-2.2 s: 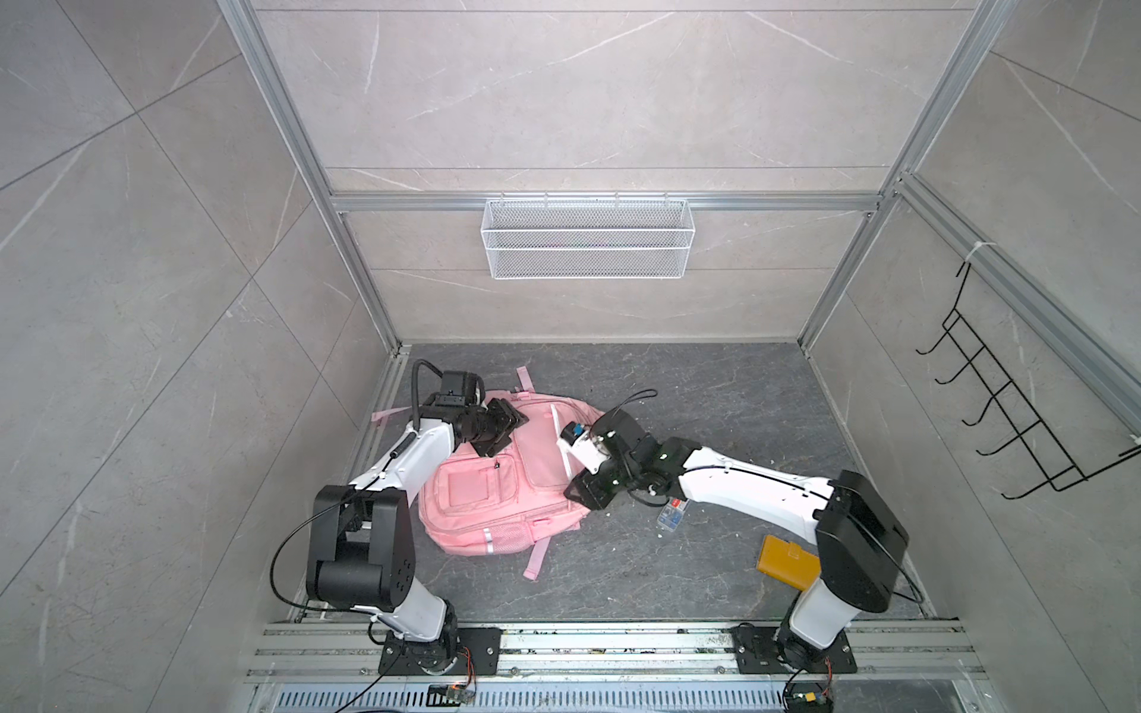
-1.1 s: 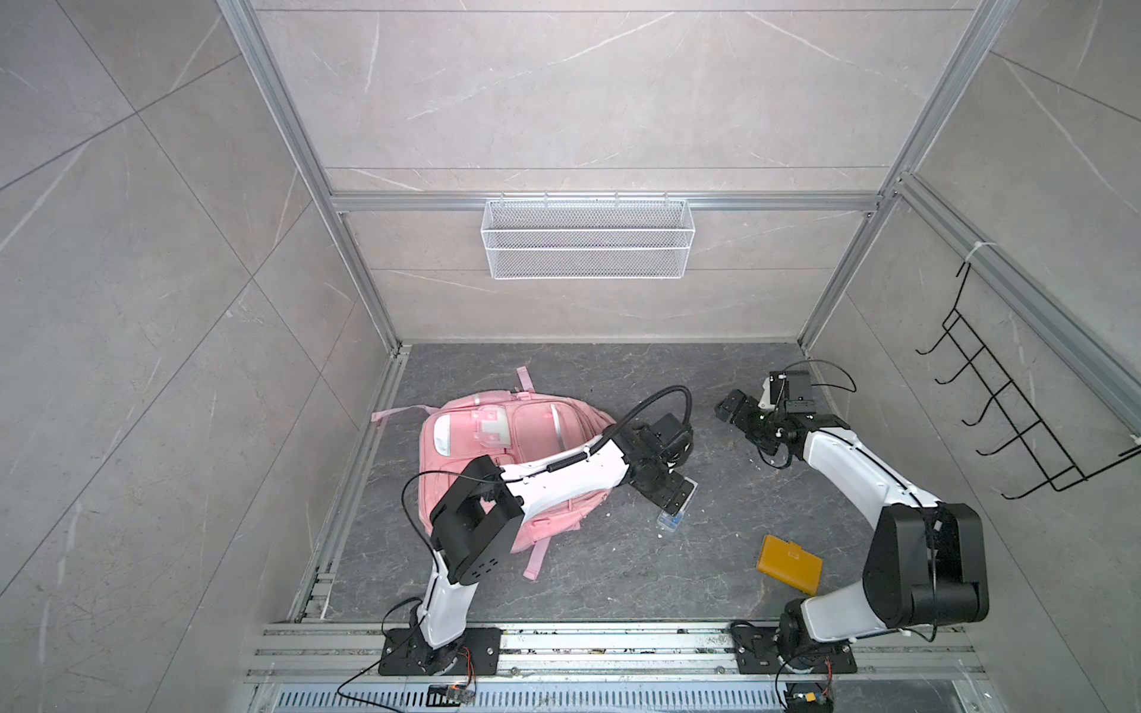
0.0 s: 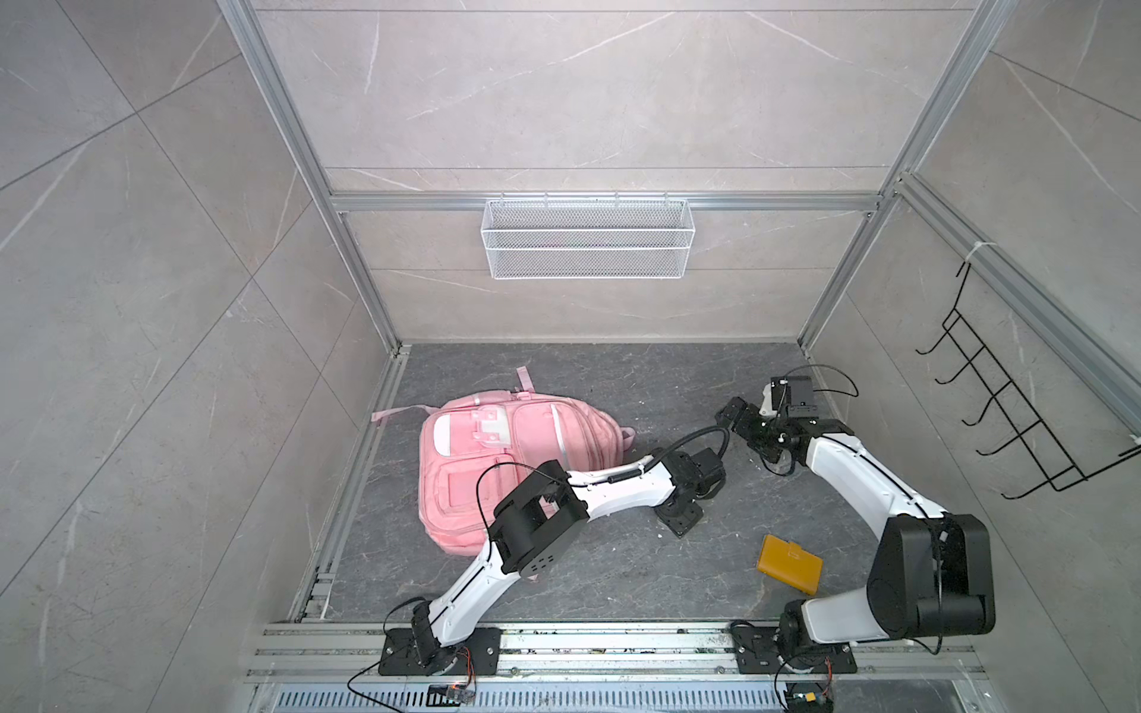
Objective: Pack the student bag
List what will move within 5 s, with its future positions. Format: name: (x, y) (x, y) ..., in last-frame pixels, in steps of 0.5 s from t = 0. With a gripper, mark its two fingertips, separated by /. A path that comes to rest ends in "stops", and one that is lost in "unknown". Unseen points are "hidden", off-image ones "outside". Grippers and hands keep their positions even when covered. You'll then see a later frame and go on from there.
small clear plastic case: hidden hidden hidden hidden hidden (592, 415) (588, 416) (588, 419) (595, 420) (630, 416) (644, 421)
left gripper: (699, 512)/(679, 533) (699, 512)/(679, 533) (686, 512)/(667, 533) (650, 471)/(636, 490) (616, 444)/(606, 459) (588, 435)/(579, 447) (587, 437)/(579, 450) (588, 440)/(579, 455) (590, 443)/(577, 471) (583, 439)/(576, 463) (575, 437)/(570, 456)
right gripper: (717, 415)/(733, 431) (717, 417)/(733, 431) (715, 417)/(731, 431) (698, 405)/(712, 418) (669, 399)/(680, 410) (620, 401)/(629, 412) (597, 404)/(607, 416) (590, 409)/(596, 420) (598, 411)/(601, 417) (636, 400)/(638, 405) (649, 403)/(652, 409)

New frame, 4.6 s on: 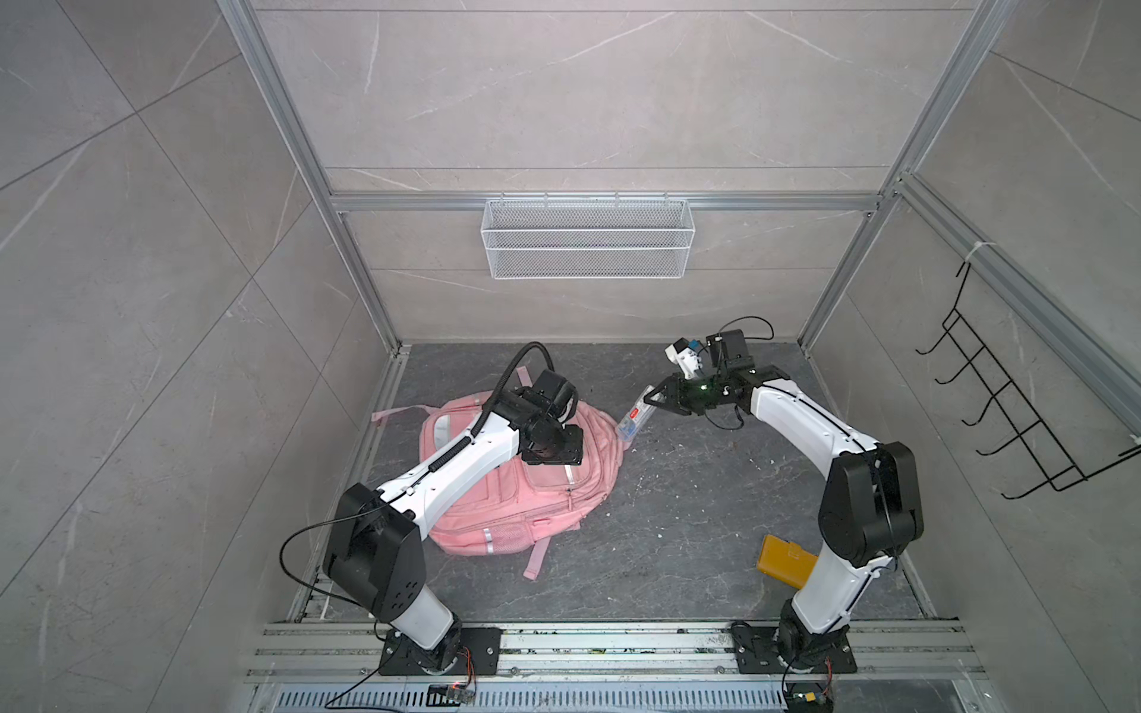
left gripper: (581, 438)/(576, 462) (574, 437)/(569, 455) (572, 447)/(567, 456) (572, 446)/(569, 453) (565, 440)/(563, 446) (564, 441)/(562, 446) (563, 442)/(561, 445) (560, 437)/(558, 441) stops
right gripper: (644, 397)/(645, 403) (651, 405)/(654, 410) (653, 406)/(654, 412) (653, 406)/(654, 412) (636, 410)/(638, 415) (607, 422)/(610, 429) (581, 433)/(585, 440) (575, 425)/(582, 435) (566, 407)/(577, 428) (571, 405)/(581, 421) (574, 410)/(582, 418)

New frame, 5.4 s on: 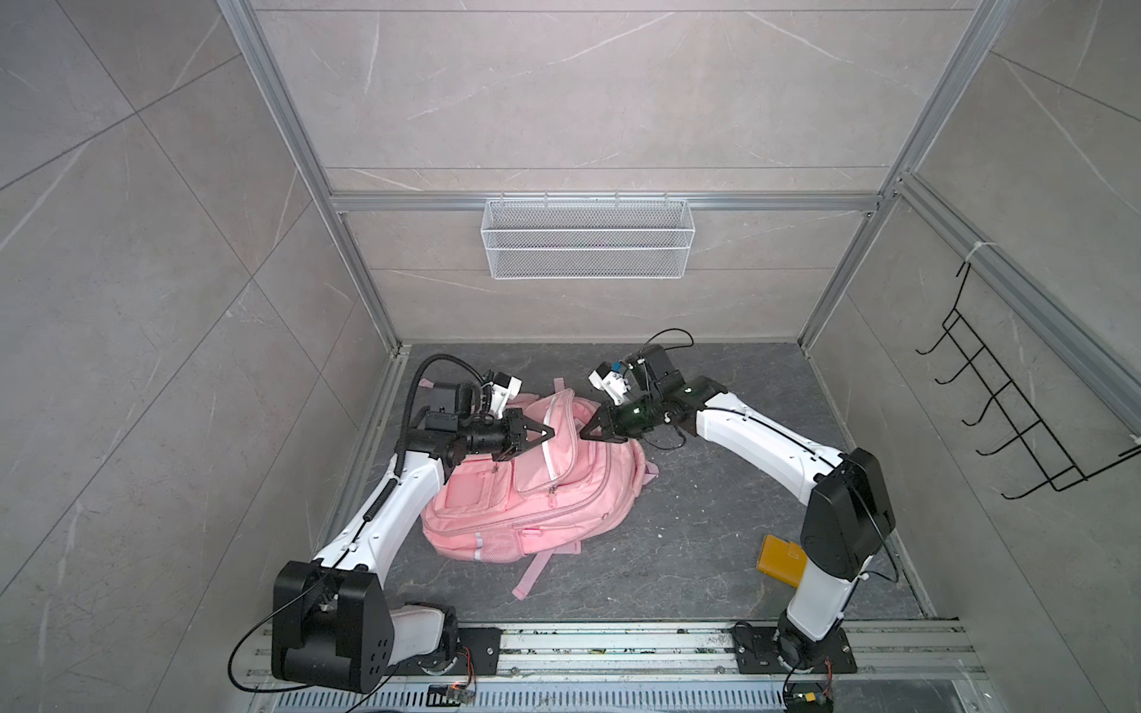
yellow wallet: (790, 563) (790, 563) (790, 563) (790, 563) (790, 563) (790, 563) (790, 563) (790, 563) (768, 559) (744, 554) (724, 551)
left gripper: (554, 430)/(553, 435) (556, 430)/(554, 435) (553, 430)/(551, 435) (554, 434)/(552, 439) (570, 446)/(568, 452) (597, 442)/(595, 456) (678, 460)/(681, 474) (716, 452)/(723, 471) (711, 475)/(715, 491) (703, 500)/(703, 513) (697, 522)/(693, 533)
right gripper: (579, 431)/(583, 437) (572, 424)/(578, 431) (569, 423)/(576, 433) (621, 411)/(635, 424) (687, 437)/(698, 451) (735, 465)/(743, 479) (785, 490)/(829, 544) (805, 500)/(839, 565) (781, 504)/(814, 564) (754, 507)/(785, 562) (731, 509)/(761, 559)

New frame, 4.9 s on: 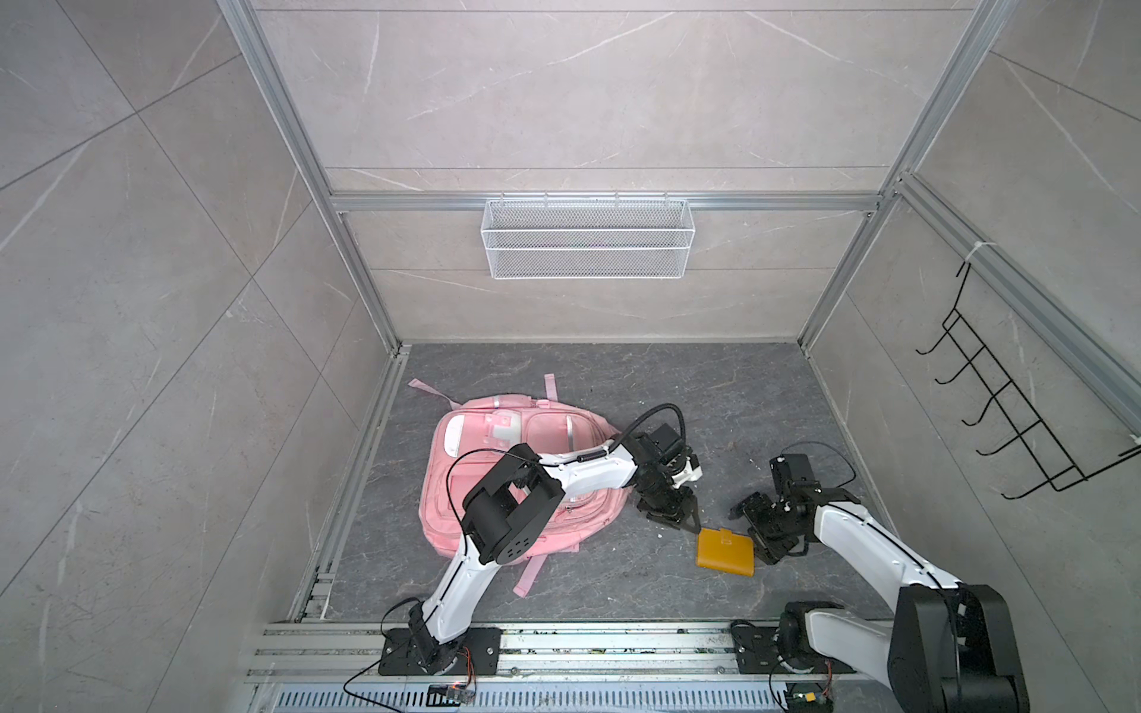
yellow wallet: (726, 551) (718, 550) (716, 548) (716, 547) (708, 531) (688, 489) (677, 467) stops
left gripper: (697, 520)/(693, 531) (695, 527)/(691, 539) (692, 529)/(688, 541) (690, 528)/(686, 539) (686, 515)/(683, 522) (666, 478)/(663, 486) (655, 460)/(651, 468) (665, 450)/(652, 458) (674, 450)/(657, 458) (678, 462)/(667, 469) (679, 467)/(670, 474)
right gripper: (733, 510)/(763, 560) (724, 507)/(755, 556) (718, 504)/(752, 552) (714, 494)/(750, 541) (713, 463)/(749, 501) (710, 465)/(747, 501) (705, 471)/(743, 510) (696, 474)/(727, 511) (685, 470)/(708, 505) (678, 461)/(696, 494) (679, 461)/(695, 493)

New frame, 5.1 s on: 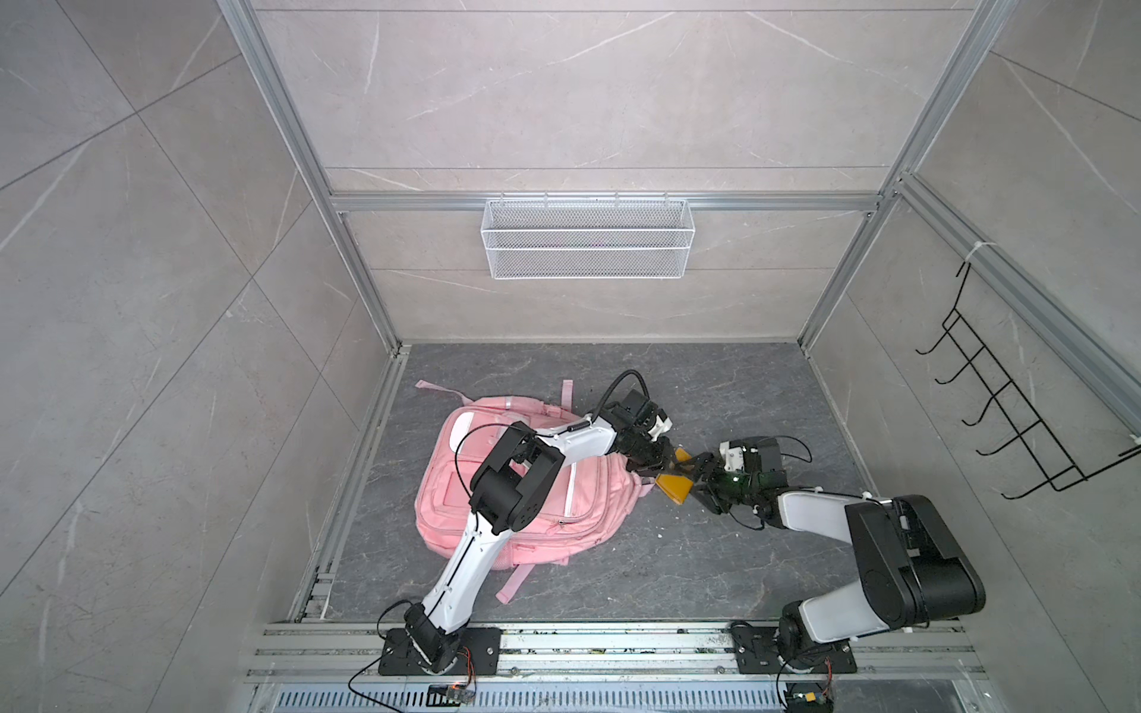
yellow wallet: (678, 476) (674, 454) (635, 400) (605, 375) (601, 369) (597, 364) (610, 367) (634, 389) (647, 427) stops
left gripper: (679, 467)/(670, 474) (672, 449)/(667, 454) (633, 395)/(631, 400) (603, 373)/(601, 377) (599, 368)/(597, 372) (595, 363)/(593, 367) (585, 374)/(583, 381) (579, 409)/(573, 420) (582, 455)/(568, 469) (590, 460)/(578, 468) (586, 454)/(582, 460)
right gripper: (679, 462)/(695, 494) (689, 451)/(709, 480) (679, 392)/(702, 419) (638, 351)/(654, 370) (618, 356)/(628, 369) (598, 360)/(602, 367) (610, 363)/(611, 369) (633, 386)/(635, 390) (646, 423)/(647, 427) stops

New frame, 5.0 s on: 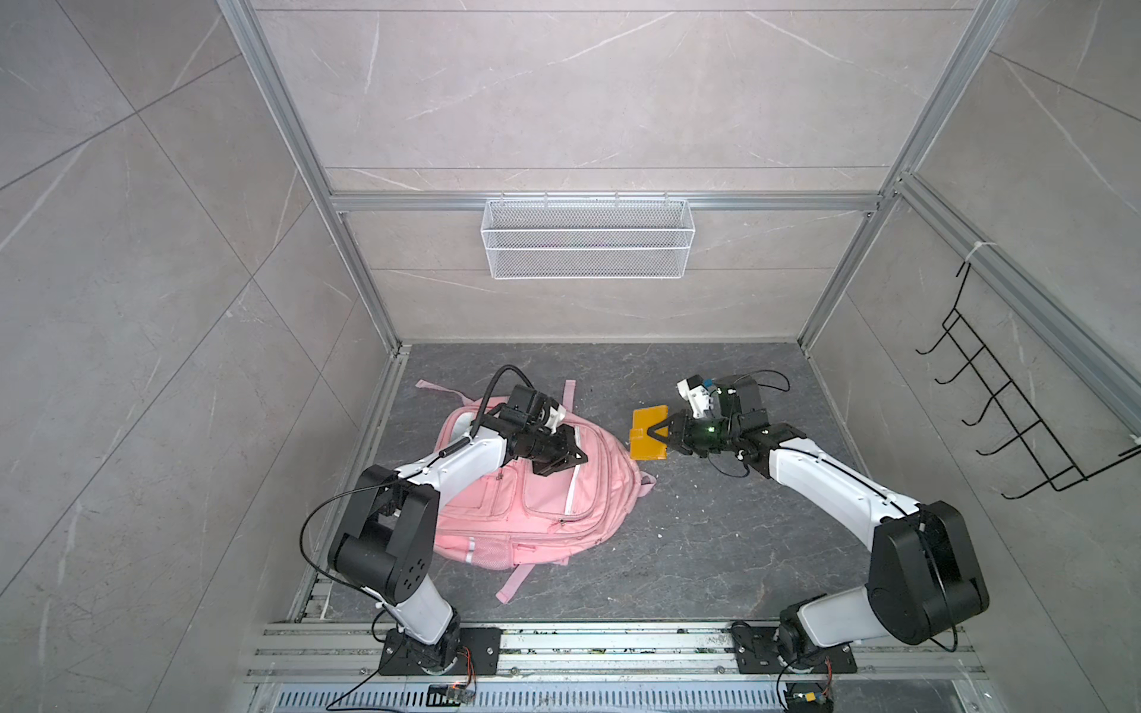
pink backpack: (526, 483) (532, 480) (546, 477) stops
yellow wallet: (649, 433) (644, 431) hidden hidden (585, 455) (585, 453) (585, 451) hidden hidden hidden hidden
left gripper: (587, 456)/(583, 462) (580, 431)/(578, 436) (581, 413)/(579, 417) (578, 408)/(576, 414) (581, 411)/(580, 416) (584, 410)/(583, 415) (588, 414)/(585, 420) (582, 435)/(570, 447) (566, 465)/(540, 488) (569, 468)/(548, 487) (569, 476)/(553, 490)
right gripper: (645, 428)/(647, 433) (629, 429)/(630, 435) (594, 434)/(596, 441) (576, 437)/(578, 444) (582, 434)/(588, 451) (593, 432)/(599, 451) (607, 434)/(614, 451) (603, 454)/(614, 472) (582, 496)/(597, 511) (584, 503)/(594, 517) (576, 504)/(583, 517)

